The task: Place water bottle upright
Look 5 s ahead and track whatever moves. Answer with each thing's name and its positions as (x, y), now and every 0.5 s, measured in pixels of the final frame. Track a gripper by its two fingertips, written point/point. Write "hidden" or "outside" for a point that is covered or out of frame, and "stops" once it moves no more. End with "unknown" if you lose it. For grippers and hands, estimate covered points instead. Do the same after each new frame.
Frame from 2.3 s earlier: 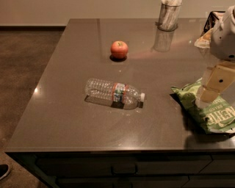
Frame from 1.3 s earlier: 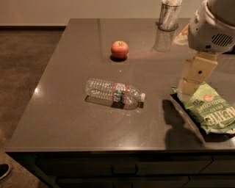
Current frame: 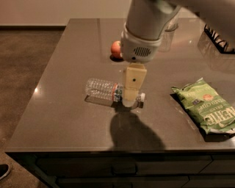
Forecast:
clear plastic water bottle: (114, 91) (114, 91) (115, 91) (116, 88) (113, 81) (111, 71) (116, 60) (123, 53) (122, 47) (125, 48) (131, 44)
robot gripper: (127, 105)/(123, 51) (120, 112)/(120, 62) (120, 110)/(122, 76) (122, 104)/(125, 85) (122, 94)/(123, 76) (123, 81)/(121, 64) (129, 68)/(122, 50) (135, 56)/(124, 40) (135, 48)/(121, 32) (138, 46)/(123, 31) (142, 40)/(126, 28)

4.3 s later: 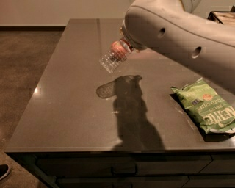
clear plastic water bottle: (123, 49) (129, 45) (133, 43) (136, 42) (139, 41) (139, 41) (137, 38) (135, 39) (137, 44) (139, 49) (138, 53)
robot gripper: (137, 48)/(122, 33) (141, 42)/(125, 29) (144, 38)/(127, 28) (148, 36)/(129, 27) (152, 33)/(131, 27) (152, 32)/(132, 26) (150, 29)/(129, 24) (148, 27)/(127, 24) (149, 32)/(128, 32) (151, 36)/(128, 39) (150, 40)/(127, 44)

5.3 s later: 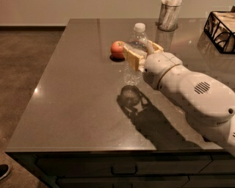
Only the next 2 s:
clear plastic water bottle: (136, 55) (134, 62) (133, 66) (132, 69) (132, 70)
robot gripper: (148, 42)/(125, 46) (146, 47)/(123, 52) (144, 52)/(122, 57) (143, 55)/(121, 61) (143, 56)/(120, 62)

